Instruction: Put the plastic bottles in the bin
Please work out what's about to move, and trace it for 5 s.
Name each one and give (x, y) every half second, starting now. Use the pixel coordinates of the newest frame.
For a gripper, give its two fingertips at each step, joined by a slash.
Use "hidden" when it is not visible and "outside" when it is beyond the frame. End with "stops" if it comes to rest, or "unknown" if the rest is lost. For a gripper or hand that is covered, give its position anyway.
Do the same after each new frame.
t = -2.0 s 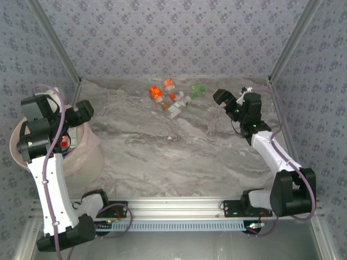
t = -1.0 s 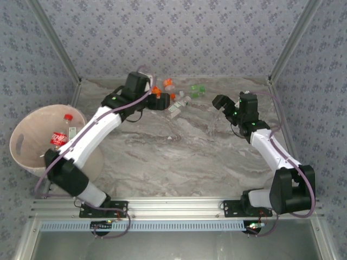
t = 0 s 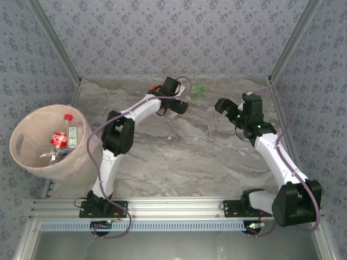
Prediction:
clear bottle with white-green label: (177, 108) (178, 107) (182, 106) (181, 103) (176, 96) (152, 90) (115, 86) (79, 81) hidden (49, 129) (54, 132)
robot's left gripper: (170, 101)/(183, 108) (172, 104)/(182, 110) (175, 108)/(183, 112) (177, 109)/(185, 113) (172, 104)/(181, 107) (151, 88)/(162, 90) (114, 88)/(127, 89) (77, 88)/(91, 87) (38, 110)/(52, 104) (30, 133)/(49, 122) (28, 130)/(51, 115)
robot's right gripper: (218, 104)/(232, 115) (220, 105)/(234, 116) (220, 105)/(234, 116) (220, 105)/(234, 115) (212, 102)/(224, 109) (184, 113)/(197, 107) (179, 116)/(192, 107) (178, 114)/(191, 106) (176, 110)/(189, 101) (175, 104)/(188, 96) (176, 104)/(189, 96)

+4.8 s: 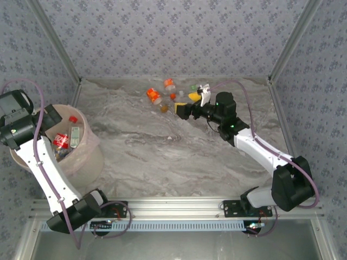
orange-label bottle with gold cap: (155, 99) (156, 98) (156, 98) (156, 98) (156, 98) (156, 98) (156, 98) (156, 98) (154, 94) (146, 85) (134, 75)
robot's left gripper: (26, 130)/(50, 116) (36, 129)/(57, 113) (66, 110)/(86, 98) (115, 88)/(136, 82) (140, 91)/(157, 84) (147, 92)/(162, 85) (149, 102)/(161, 95) (151, 101)/(160, 98) (150, 94)/(159, 91) (147, 84)/(157, 80) (133, 72)/(143, 70)
robot's right gripper: (176, 104)/(189, 96) (176, 104)/(190, 96) (179, 105)/(194, 99) (196, 104)/(212, 103) (203, 104)/(220, 107) (205, 107)/(222, 110) (208, 108)/(225, 111) (208, 108)/(226, 111) (207, 107)/(224, 109) (194, 112)/(211, 110) (179, 119)/(194, 111)

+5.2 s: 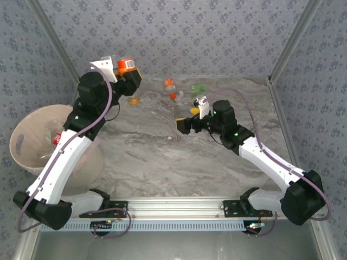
orange-label bottle with gold cap: (128, 76) (93, 88) (67, 107) (45, 123) (43, 126) hidden (39, 145) stops
robot's left gripper: (126, 72)/(137, 70) (86, 84)/(101, 82) (39, 114)/(53, 105) (28, 116)/(40, 105) (20, 125)/(35, 103) (30, 126)/(44, 105) (56, 111)/(73, 94) (100, 91)/(118, 82) (117, 89)/(134, 82) (119, 91)/(136, 85) (121, 93)/(138, 88)
robot's right gripper: (176, 120)/(190, 111) (173, 118)/(188, 109) (171, 116)/(185, 107) (171, 115)/(185, 106) (169, 114)/(183, 105) (169, 113)/(183, 105) (176, 107)/(191, 103) (198, 96)/(214, 96) (198, 80)/(212, 87) (198, 79)/(209, 91) (199, 86)/(211, 96)

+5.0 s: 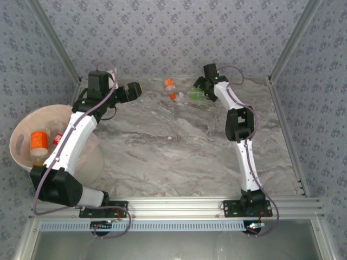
green-label bottle: (195, 93) (187, 103) (181, 110) (183, 110) (189, 112) (184, 109) (179, 107) (178, 106) (163, 100) (95, 91) (51, 112)
robot's left gripper: (121, 93)/(138, 88) (123, 93)/(139, 88) (124, 96)/(140, 90) (124, 97)/(140, 91) (128, 100)/(144, 94) (147, 100)/(162, 96) (166, 103)/(180, 98) (175, 102)/(184, 98) (164, 97)/(172, 94) (89, 82)/(101, 76) (32, 112)/(46, 104)
robot's right gripper: (199, 86)/(211, 96) (192, 104)/(206, 111) (174, 105)/(191, 108) (177, 115)/(189, 116) (182, 119)/(191, 119) (181, 120)/(190, 118) (175, 119)/(183, 115) (173, 116)/(180, 112) (169, 118)/(180, 109) (188, 105)/(203, 99) (197, 97)/(211, 98)

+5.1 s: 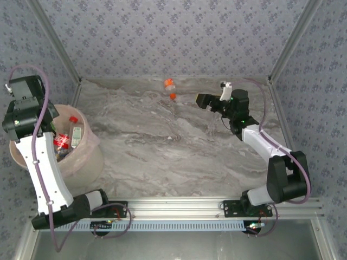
green-label bottle: (43, 116) hidden (54, 147) (52, 149) stops
orange-label bottle with orange cap: (170, 86) (170, 86) (170, 86) (170, 86) (170, 86) (170, 86) (170, 86) (170, 86) (171, 85) (175, 91) (182, 98)
robot's left gripper: (27, 116)/(42, 109) (23, 127)/(43, 126) (15, 119)/(45, 115) (30, 109)/(57, 99) (77, 87)/(102, 81) (116, 89)/(134, 83) (129, 98)/(145, 91) (135, 100)/(151, 94) (135, 102)/(151, 95) (139, 101)/(154, 94) (159, 105)/(171, 98)
robot's right gripper: (198, 95)/(211, 96) (198, 92)/(211, 94) (198, 92)/(211, 95) (199, 95)/(212, 99) (195, 97)/(209, 101) (177, 93)/(191, 95) (169, 93)/(182, 95) (170, 94)/(178, 96) (171, 96)/(176, 97) (177, 103)/(181, 104) (185, 112)/(189, 113)

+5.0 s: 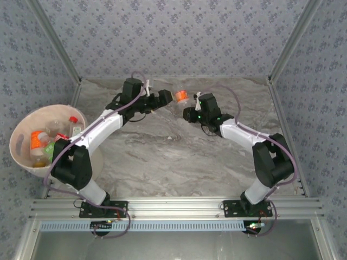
orange-label bottle with orange cap: (182, 98) (175, 98) (170, 99) (166, 99) (163, 99) (145, 97) (111, 89) (68, 101) (31, 116) (44, 125) (56, 129)
robot's left gripper: (159, 105)/(172, 98) (167, 106)/(179, 99) (171, 100)/(179, 96) (172, 100)/(178, 97) (165, 98)/(171, 95) (148, 96)/(155, 94) (109, 83)/(120, 81) (38, 96)/(52, 91) (21, 125)/(34, 119) (29, 124)/(42, 118) (37, 128)/(60, 116)
robot's right gripper: (184, 113)/(189, 113) (177, 114)/(181, 114) (174, 115)/(177, 115) (173, 115)/(185, 113) (187, 109)/(204, 107) (204, 103)/(221, 109) (202, 103)/(216, 112) (203, 100)/(215, 110) (200, 92)/(211, 102) (200, 94)/(212, 104) (196, 92)/(209, 102)

